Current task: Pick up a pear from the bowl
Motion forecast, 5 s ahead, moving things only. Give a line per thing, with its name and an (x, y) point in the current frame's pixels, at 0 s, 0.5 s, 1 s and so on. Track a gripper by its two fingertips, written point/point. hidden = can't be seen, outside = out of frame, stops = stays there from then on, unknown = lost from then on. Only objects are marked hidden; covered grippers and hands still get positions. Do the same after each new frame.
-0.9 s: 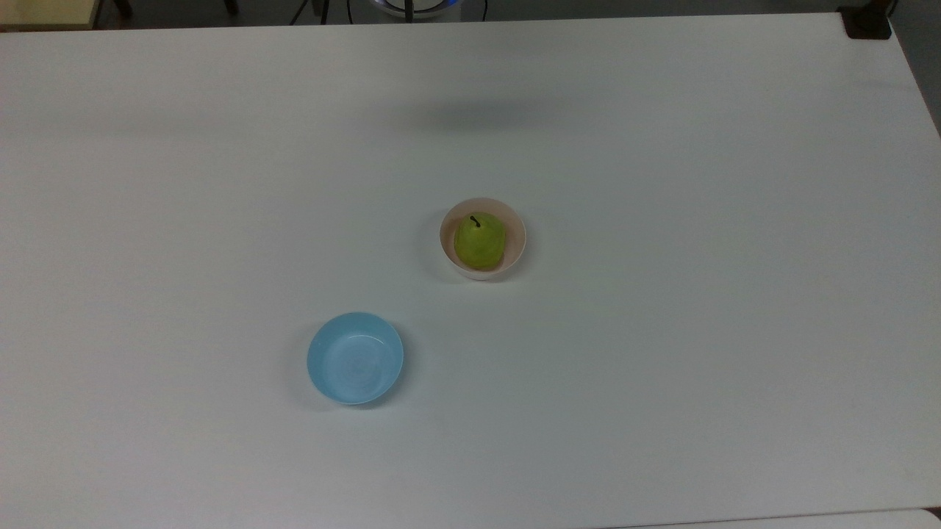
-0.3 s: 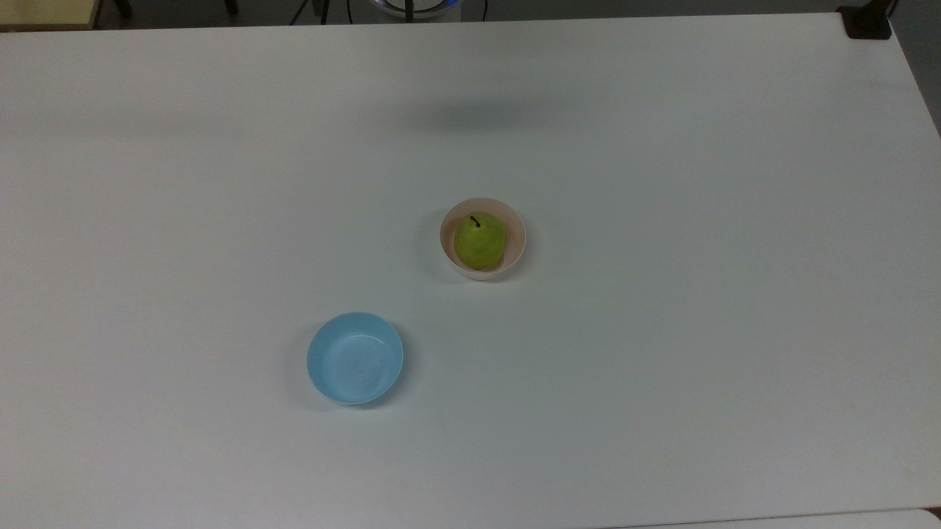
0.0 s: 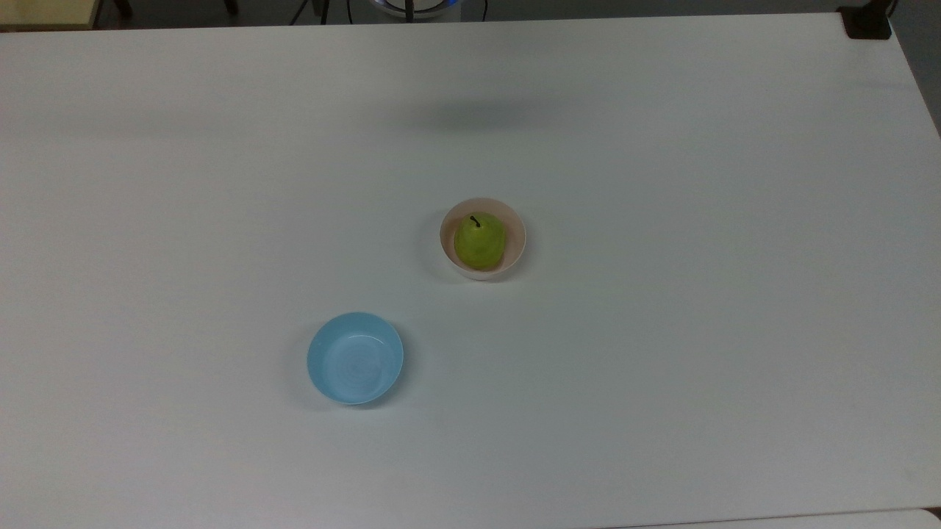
green pear: (479, 241) (479, 241) (479, 241) (479, 241) (479, 241) (482, 240) (485, 240) (488, 240) (487, 226) (460, 202) (370, 207)
black two-finger gripper: outside outside (362, 72)/(450, 74) (416, 151)/(496, 144) (451, 210)/(523, 200) (457, 238)/(521, 228) (462, 249)/(515, 240) (465, 249)/(513, 241) (463, 235)/(513, 228) (436, 212)/(488, 207) (344, 213)/(398, 214)

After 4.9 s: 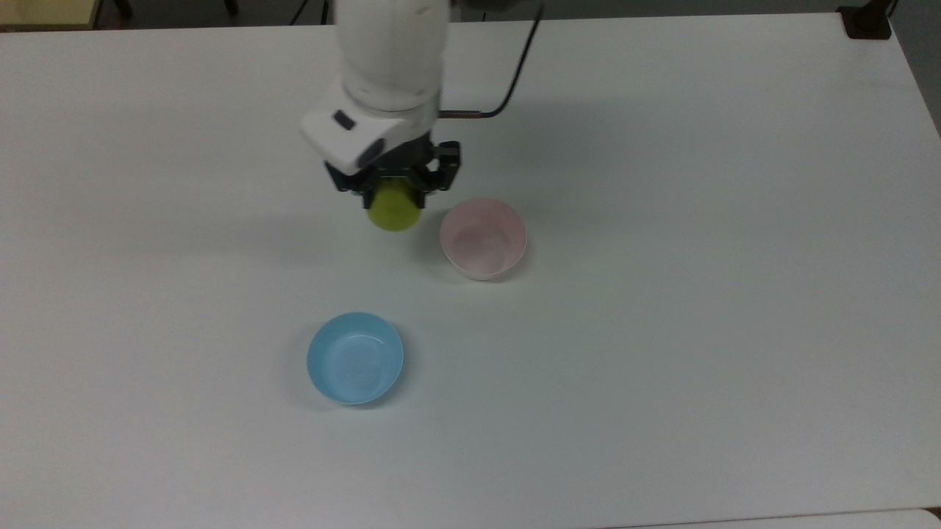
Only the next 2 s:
green pear: (393, 201) (305, 225) (280, 249) stops
black two-finger gripper: (366, 207)/(421, 207) (278, 229)/(331, 234) (254, 253)/(304, 259) (244, 253)/(310, 260) (252, 209)/(332, 217)

